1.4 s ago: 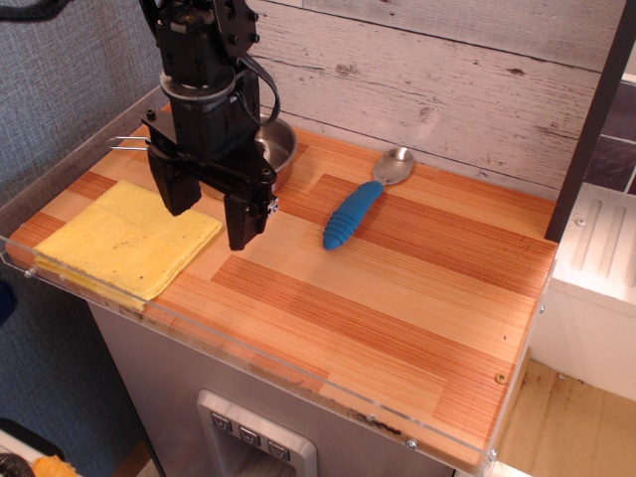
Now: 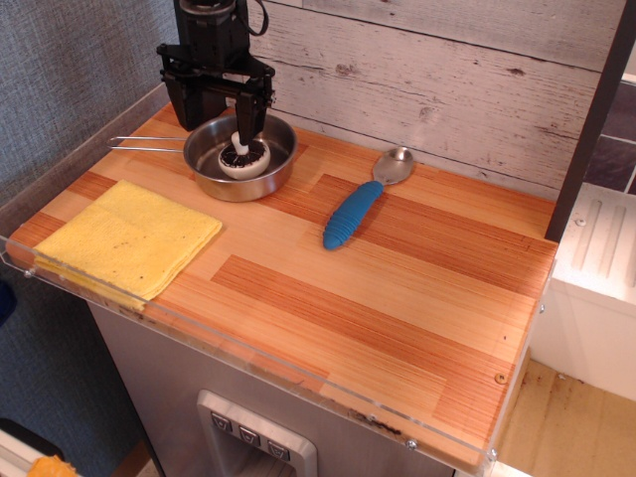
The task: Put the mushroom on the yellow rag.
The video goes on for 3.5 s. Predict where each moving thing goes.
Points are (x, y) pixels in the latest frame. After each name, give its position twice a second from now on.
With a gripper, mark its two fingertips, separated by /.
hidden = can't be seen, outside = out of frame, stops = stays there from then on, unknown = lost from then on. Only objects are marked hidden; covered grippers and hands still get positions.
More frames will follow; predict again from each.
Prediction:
white toy mushroom: (243, 159) (243, 159) (244, 157) (244, 156) (195, 151) (122, 184) (111, 214) (120, 227)
black robot gripper: (192, 128)/(247, 142) (198, 142)/(253, 157) (214, 151)/(257, 165) (214, 151)/(257, 164) (163, 147)/(208, 160) (87, 181)/(136, 193) (78, 210)/(124, 223) (76, 191)/(135, 209)

